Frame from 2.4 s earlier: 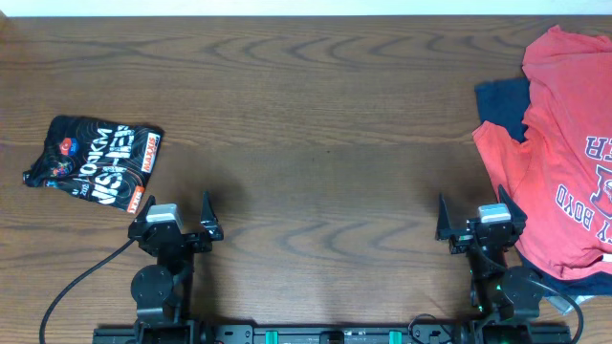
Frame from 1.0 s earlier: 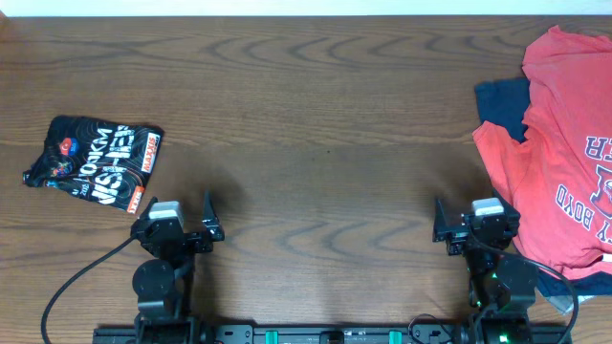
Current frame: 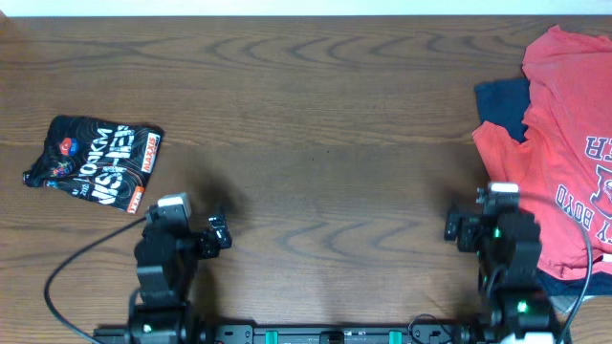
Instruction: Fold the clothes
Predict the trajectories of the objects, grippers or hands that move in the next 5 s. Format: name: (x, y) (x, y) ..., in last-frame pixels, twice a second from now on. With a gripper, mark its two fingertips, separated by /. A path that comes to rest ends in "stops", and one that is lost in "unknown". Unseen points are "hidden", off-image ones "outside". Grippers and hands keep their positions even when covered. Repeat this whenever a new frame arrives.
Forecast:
red soccer T-shirt: (566, 153) (566, 153) (566, 153) (565, 136) (557, 143) (553, 153) (553, 153) (552, 152) (543, 149) (502, 141) (502, 141)
robot's left gripper: (176, 211)/(222, 205) (183, 211)/(228, 202) (192, 212)/(235, 204) (191, 207)/(235, 199) stops
robot's right gripper: (454, 202)/(506, 204) (455, 179)/(506, 185) (512, 212)/(537, 224) (536, 201)/(536, 201) (509, 164)/(509, 164) (498, 153)/(511, 157) (472, 116)/(488, 120) (486, 130)/(486, 130) (490, 93)/(490, 93) (365, 107)/(365, 107) (307, 116)/(321, 109)

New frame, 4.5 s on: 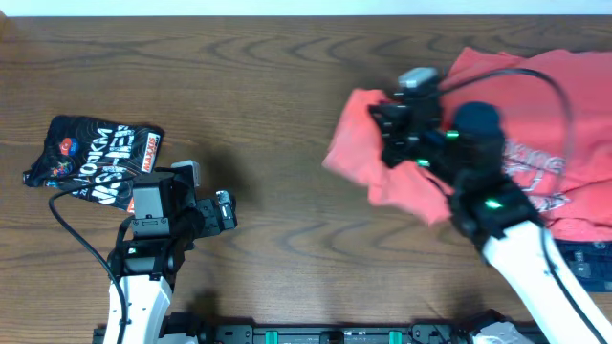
red soccer T-shirt: (502, 141) (502, 141) (492, 145) (492, 145) (492, 145) (491, 144) (387, 126) (349, 118) (337, 116) (336, 117) (321, 128)
robot's left gripper: (192, 206)/(235, 199) (192, 206)/(235, 198) (200, 185)/(239, 174) (275, 162)/(307, 152) (325, 166)/(354, 157) (334, 159)/(334, 158) (218, 104)/(220, 102) (235, 172)/(249, 140) (308, 199)/(339, 179) (323, 200)/(323, 199) (210, 194)/(211, 193)
robot's right gripper: (365, 107)/(365, 107) (307, 116)/(321, 109) (410, 115)/(462, 116) (482, 141)/(538, 156) (482, 147)/(538, 163) stops

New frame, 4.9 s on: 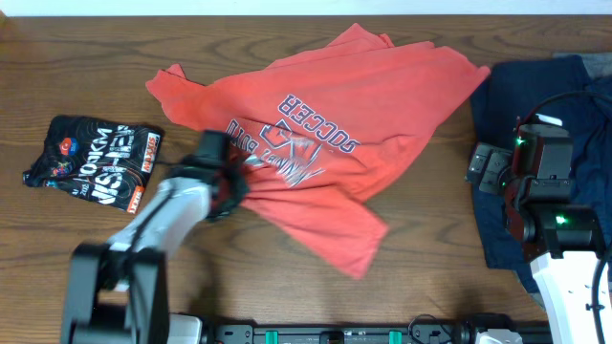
red soccer T-shirt: (324, 128) (308, 127) (308, 127) (308, 127) (308, 127) (300, 135) (295, 140) stops
robot's left gripper: (231, 198)/(232, 198) (209, 230)/(241, 200) (254, 227)/(284, 200) (277, 224)/(288, 213) (260, 223)/(261, 223) (186, 230)/(187, 229) (181, 238)/(182, 237) (184, 243)/(185, 242) stops
robot's right gripper: (481, 152)/(537, 167) (481, 152)/(537, 167) (481, 153)/(537, 168) (481, 153)/(537, 168) (476, 155)/(527, 168) (440, 162)/(483, 174) (424, 121)/(461, 129) (424, 137)/(437, 139) (432, 118)/(432, 118) (401, 105)/(437, 111) (417, 153)/(449, 158)

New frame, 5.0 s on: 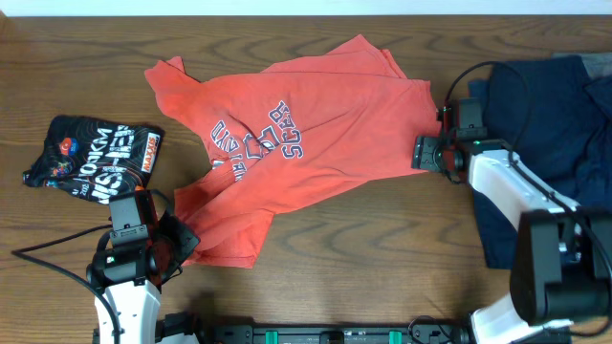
red soccer T-shirt: (292, 142) (293, 144) (293, 149) (294, 154) (296, 156) (299, 159) stops
robot's right gripper: (417, 153)/(449, 158) (432, 154)/(432, 154) (433, 172)/(433, 172) (430, 202)/(430, 202) (430, 214)/(431, 214) (431, 155)/(440, 156) (449, 214)/(460, 215) (435, 216)/(452, 218) (428, 234)/(444, 237) (431, 222)/(447, 224) (425, 170)/(439, 171)

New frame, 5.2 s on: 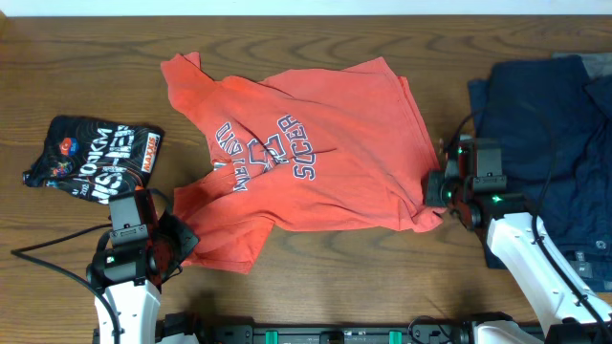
robot's right gripper: (423, 186)/(436, 187) (438, 223)/(449, 232) (430, 220)/(439, 232) (431, 225)/(431, 225) (448, 182)/(448, 182) (412, 135)/(420, 138) (454, 157)/(464, 161) (440, 176)/(450, 179) (414, 125)/(425, 127) (416, 130)/(429, 134) (415, 136)/(431, 146)

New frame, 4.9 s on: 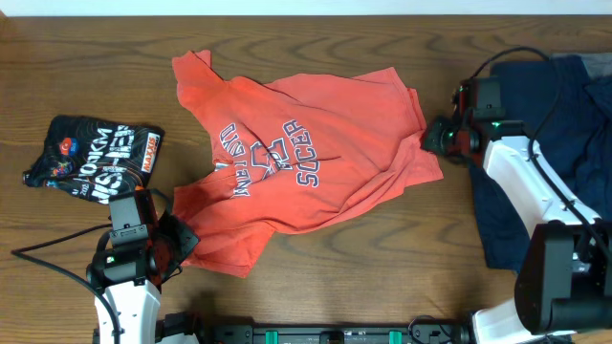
red soccer T-shirt: (297, 159) (297, 159) (297, 159) (297, 154) (297, 146) (302, 146) (309, 149) (319, 147) (318, 101) (255, 32) (274, 53)
robot's left gripper: (183, 241)/(184, 240) (183, 241)/(184, 240) (183, 241)/(184, 240) (183, 241)/(184, 240) (166, 201)/(167, 200) (157, 145)/(158, 144) (87, 90)/(88, 89) (99, 76)/(100, 75) outside outside (154, 64)/(155, 63)
robot's right gripper: (421, 138)/(435, 146) (408, 133)/(422, 151) (411, 124)/(423, 143) (416, 136)/(416, 136) (459, 127)/(459, 127) (510, 123)/(510, 123) (583, 86)/(583, 86) outside outside outside (550, 22)/(550, 22)

